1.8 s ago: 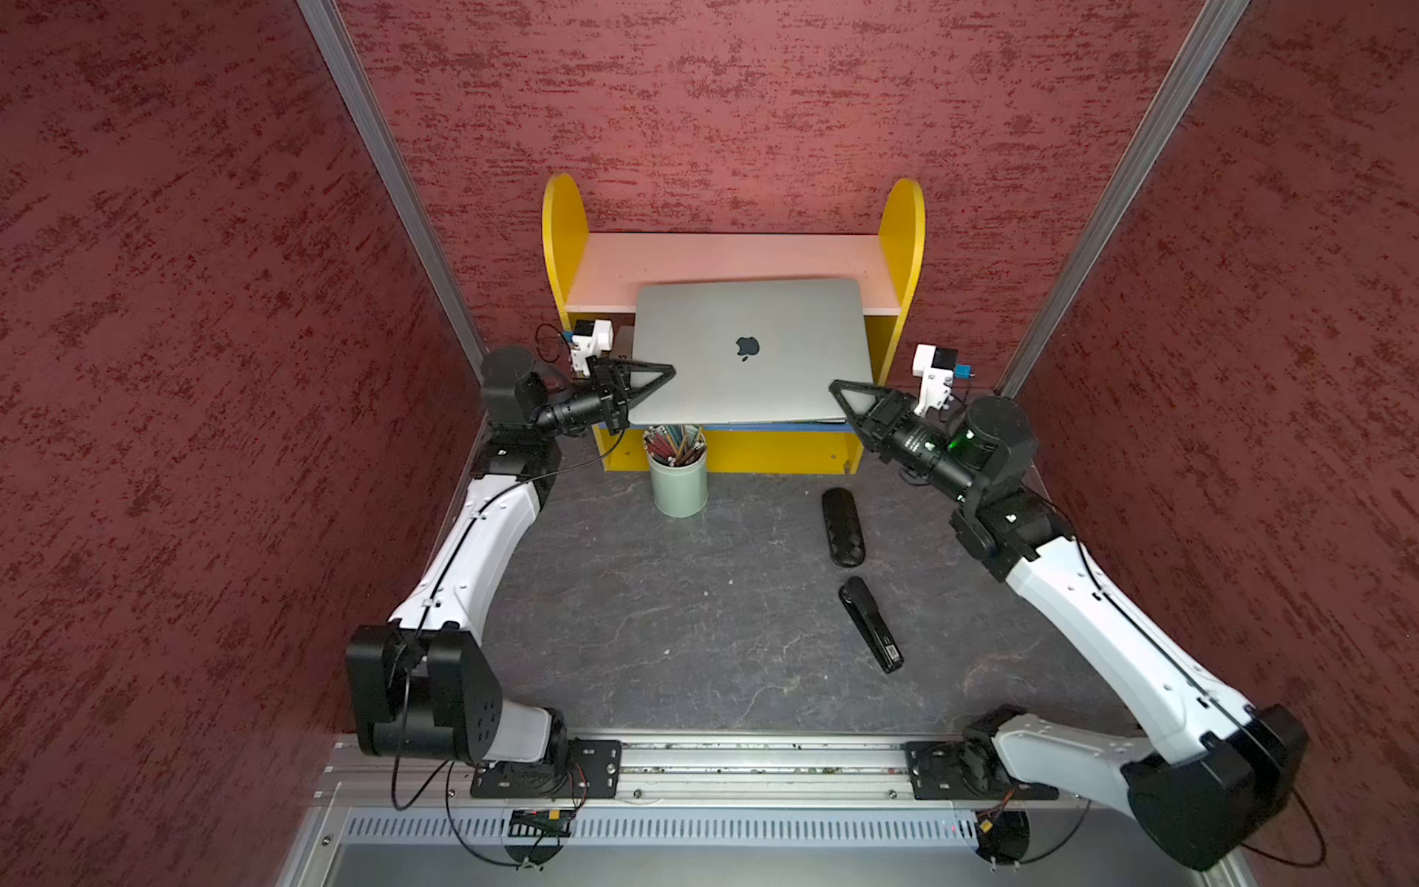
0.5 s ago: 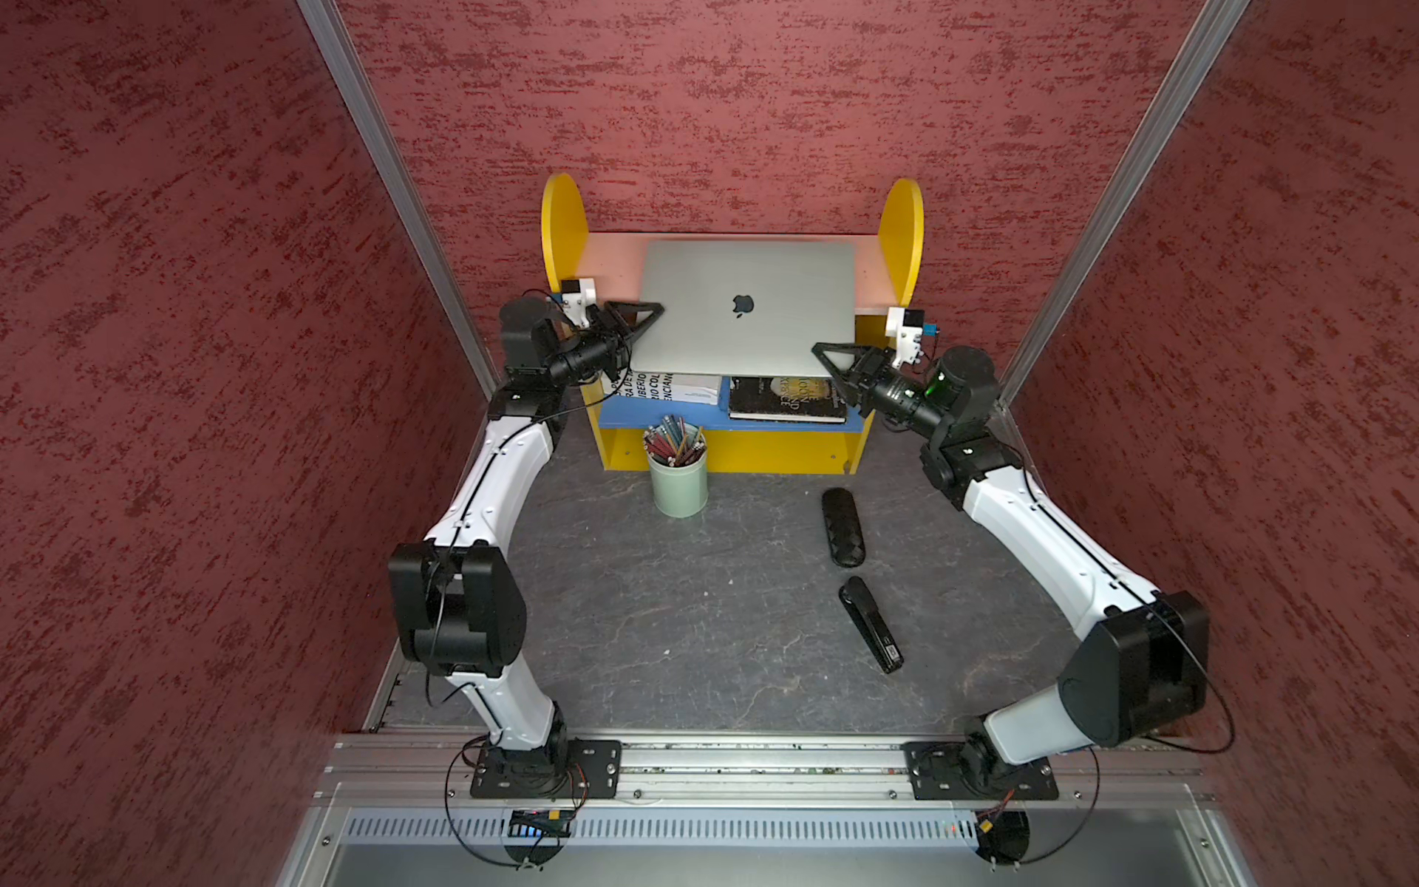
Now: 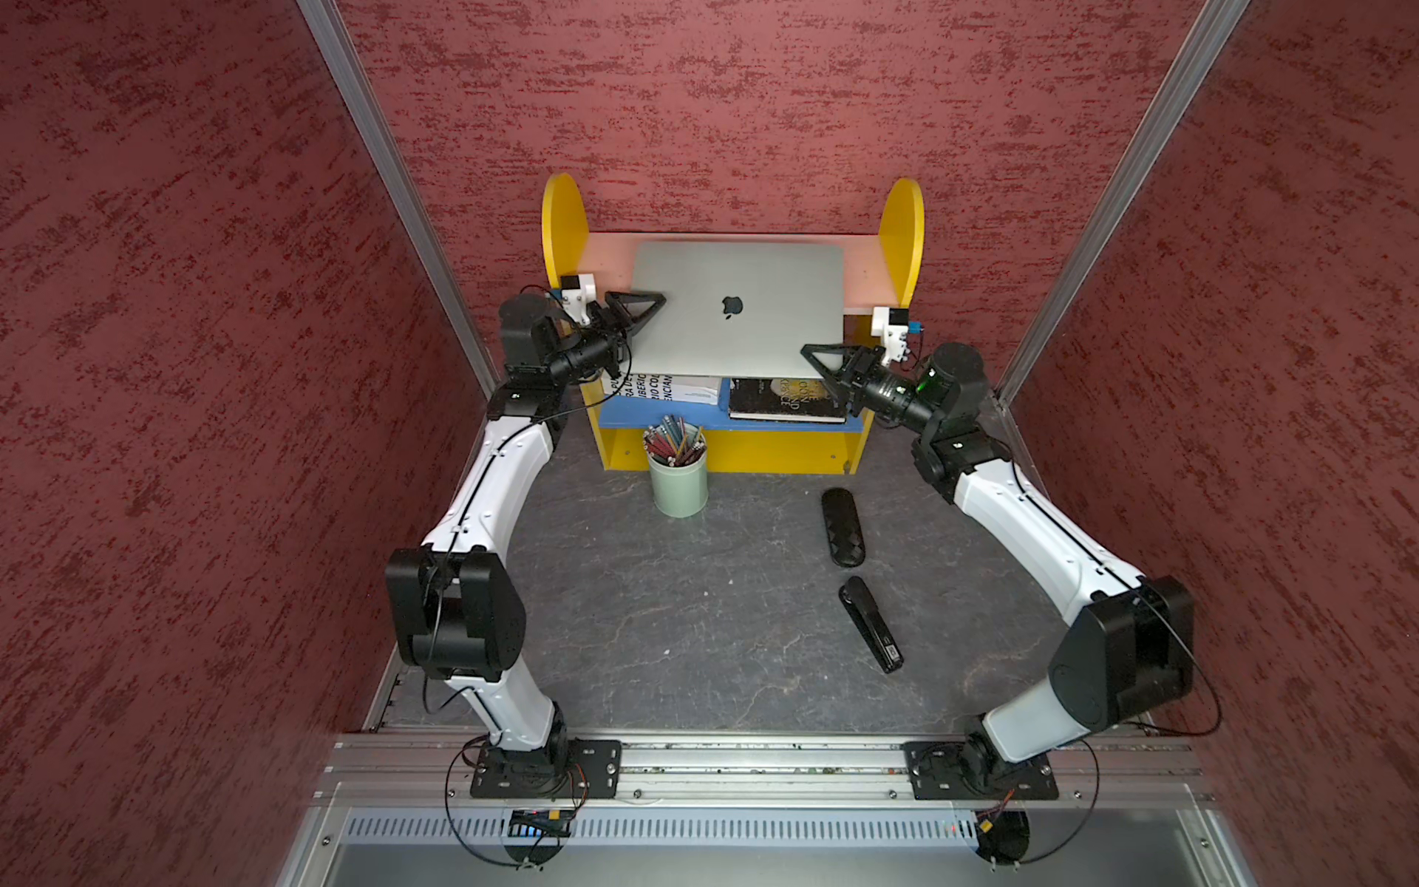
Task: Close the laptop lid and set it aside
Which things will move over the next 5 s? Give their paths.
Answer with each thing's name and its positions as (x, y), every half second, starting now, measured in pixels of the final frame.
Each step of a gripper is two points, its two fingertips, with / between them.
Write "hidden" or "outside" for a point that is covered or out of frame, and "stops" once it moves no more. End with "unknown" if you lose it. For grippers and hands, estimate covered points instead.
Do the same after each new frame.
robot's left gripper: (663, 327)/(666, 299) (658, 338)/(663, 307) (655, 350)/(662, 321) (647, 349)/(653, 328) (648, 345)/(650, 338) (651, 317)/(653, 310) (652, 311)/(655, 302) (648, 315)/(657, 291) (635, 325)/(653, 290) (611, 336)/(634, 304) (619, 359)/(644, 337)
robot's right gripper: (801, 350)/(801, 355) (801, 346)/(800, 352) (810, 330)/(809, 337) (823, 318)/(822, 326) (827, 314)/(826, 322) (830, 310)/(829, 317) (829, 307)/(828, 315) (824, 291)/(824, 311) (822, 295)/(828, 324) (829, 315)/(843, 342) (833, 341)/(847, 356)

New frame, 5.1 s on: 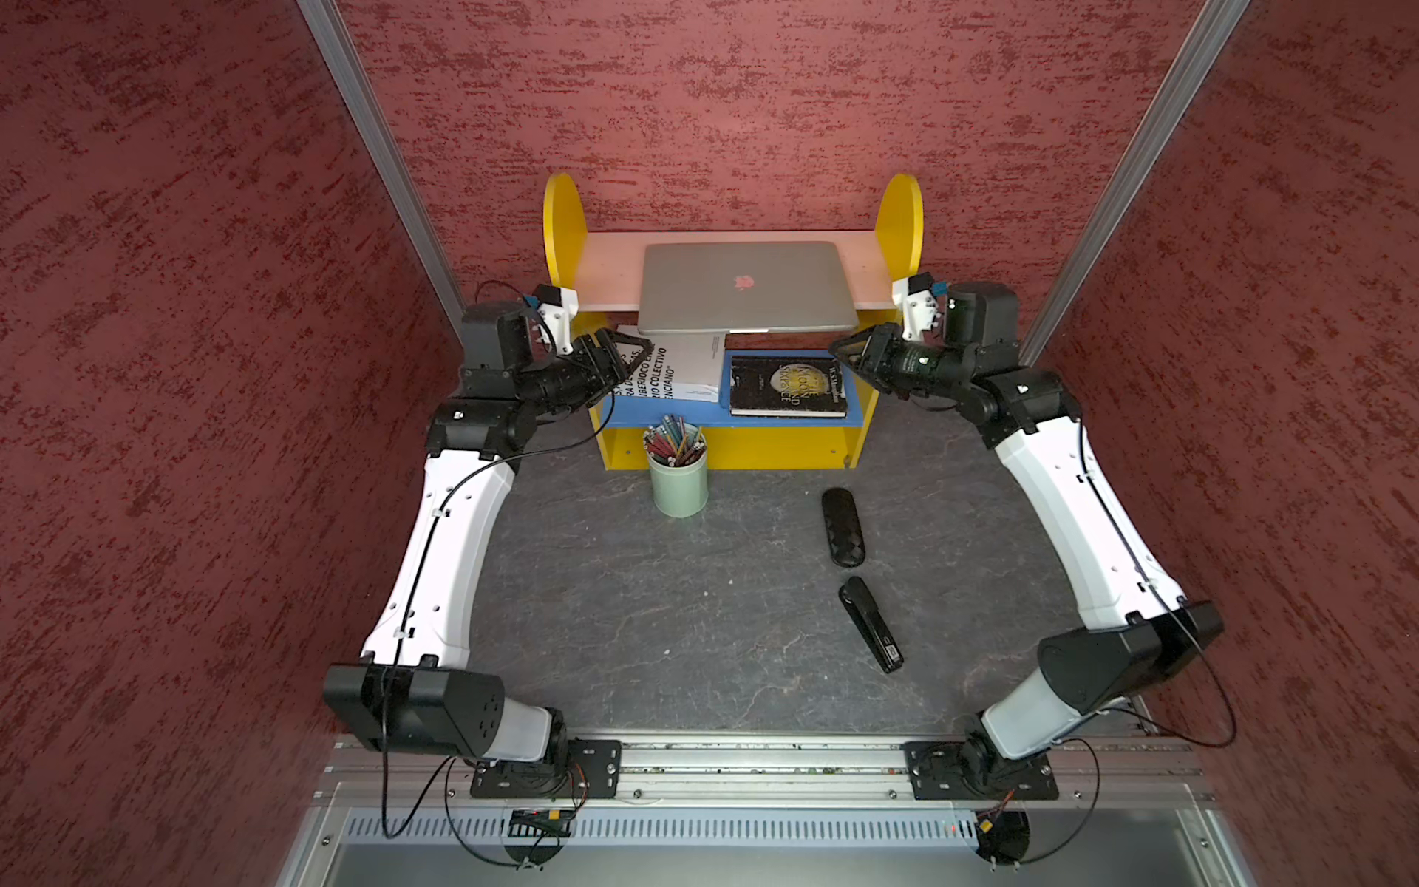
robot's left gripper: (626, 364)/(649, 346) (664, 366)/(666, 365) (689, 353)/(689, 353) (694, 344)/(695, 343) (698, 337)/(699, 337) (700, 327)/(701, 327) (698, 312)/(699, 312) stops
robot's right gripper: (831, 347)/(840, 354) (796, 348)/(797, 348) (793, 355)/(795, 355) (787, 355)/(788, 355) (790, 347)/(791, 347) (790, 337)/(791, 337) (796, 318)/(797, 318) (801, 313)/(802, 314) (805, 314)/(805, 315) (808, 314)/(809, 314) (810, 302)/(811, 302)

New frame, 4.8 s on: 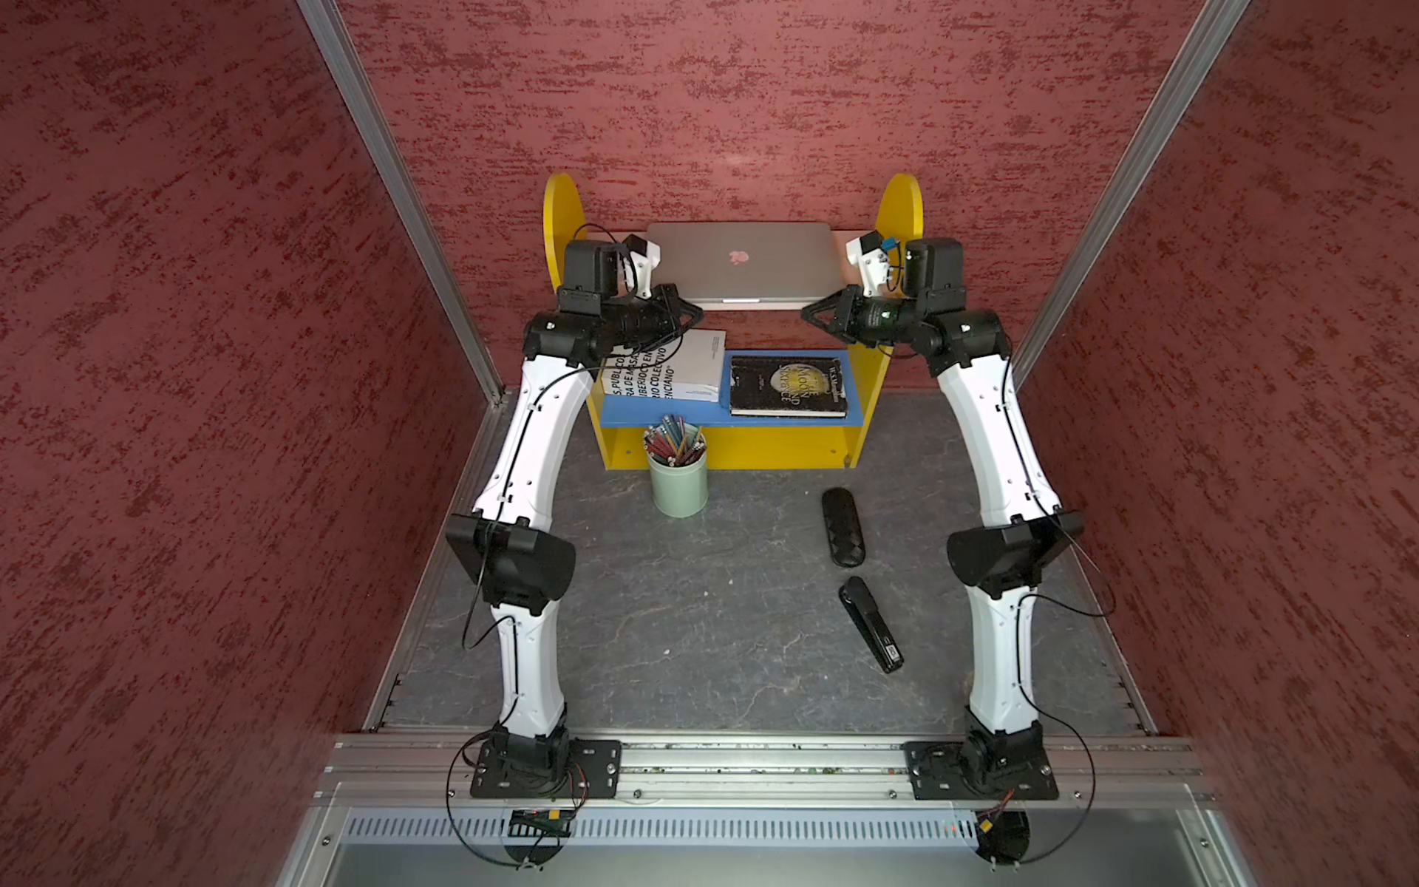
robot's left gripper: (699, 312)/(700, 312) (699, 312)/(700, 312) (697, 312)/(698, 312) (682, 314)/(691, 310) (652, 353)/(674, 344) (607, 386)/(651, 375) (564, 441)/(617, 429) (543, 501)/(598, 488) (534, 517)/(589, 506) (542, 508)/(594, 500) (548, 496)/(599, 490)
robot's right gripper: (810, 310)/(811, 310) (811, 292)/(811, 292) (813, 303)/(814, 304) (827, 307)/(836, 312) (853, 344)/(874, 353) (877, 396)/(918, 402) (903, 468)/(955, 476) (925, 489)/(981, 503) (924, 496)/(979, 510) (911, 498)/(964, 505) (910, 497)/(962, 502)

